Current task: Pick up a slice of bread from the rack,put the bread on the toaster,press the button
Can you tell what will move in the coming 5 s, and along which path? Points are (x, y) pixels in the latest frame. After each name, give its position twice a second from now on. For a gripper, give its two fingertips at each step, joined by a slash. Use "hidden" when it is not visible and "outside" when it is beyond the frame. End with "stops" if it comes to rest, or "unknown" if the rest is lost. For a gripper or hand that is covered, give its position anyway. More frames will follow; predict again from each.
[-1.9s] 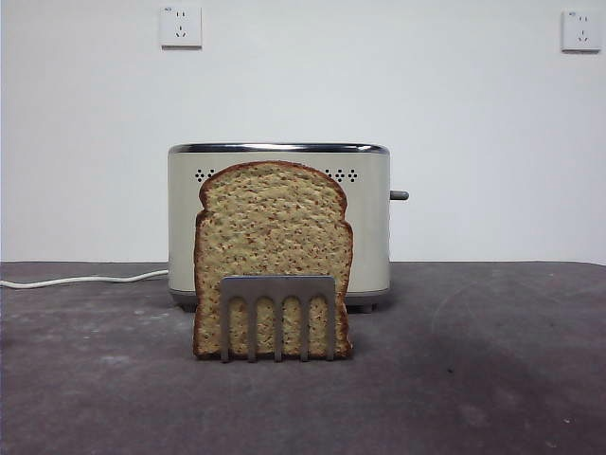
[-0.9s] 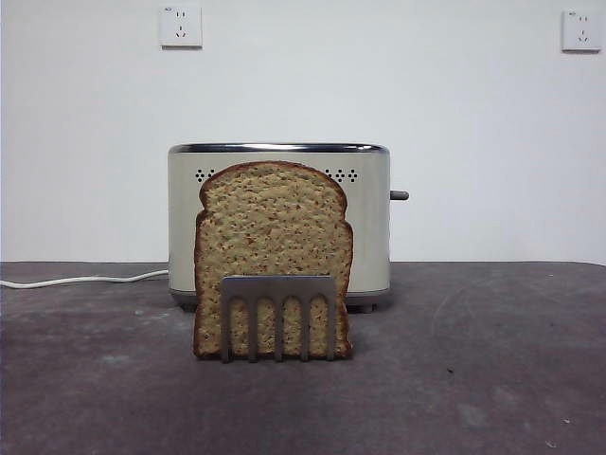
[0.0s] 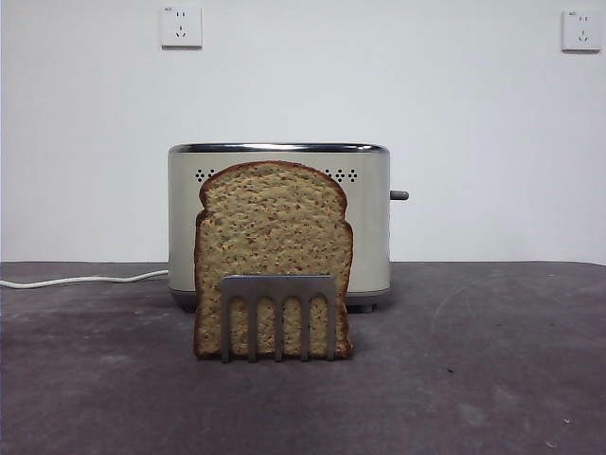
slice of bread: (273, 261) (273, 261) (273, 261) (272, 240) (270, 146) (266, 67) (270, 77) (278, 115) (278, 144) (276, 158) (276, 158)
left gripper: outside (251, 69)/(260, 49) (290, 203)/(291, 180) (286, 175)/(286, 169) (280, 80)/(280, 76) outside (279, 63)/(280, 60) (289, 79)/(289, 75) (289, 87)/(290, 83) outside outside
right gripper: outside outside outside outside outside outside outside outside (526, 37)/(525, 33) (470, 73)/(470, 70) (416, 136)/(416, 132)

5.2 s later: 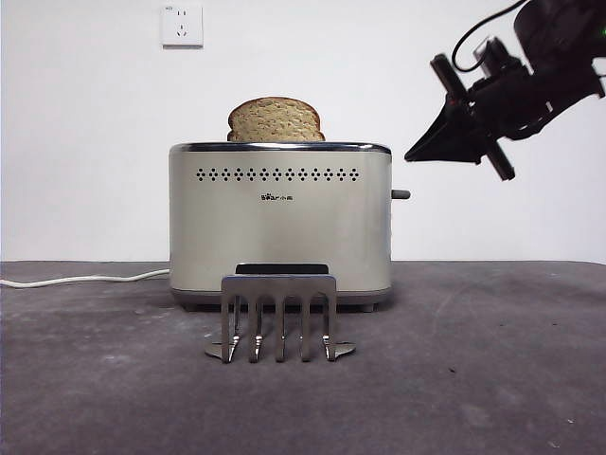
slice of bread: (276, 158) (276, 161) (275, 197) (275, 198) (275, 198) (274, 194) (268, 160) stops
gray toaster lever: (400, 195) (400, 198) (400, 236) (400, 237) (400, 237) (400, 233) (400, 196) stops
right gripper: (406, 159)/(406, 155) (400, 191)/(400, 187) (390, 228)/(390, 224) (390, 229)/(390, 226) (390, 229)/(390, 226) (394, 206)/(394, 202) (428, 9)/(429, 6) outside outside outside outside

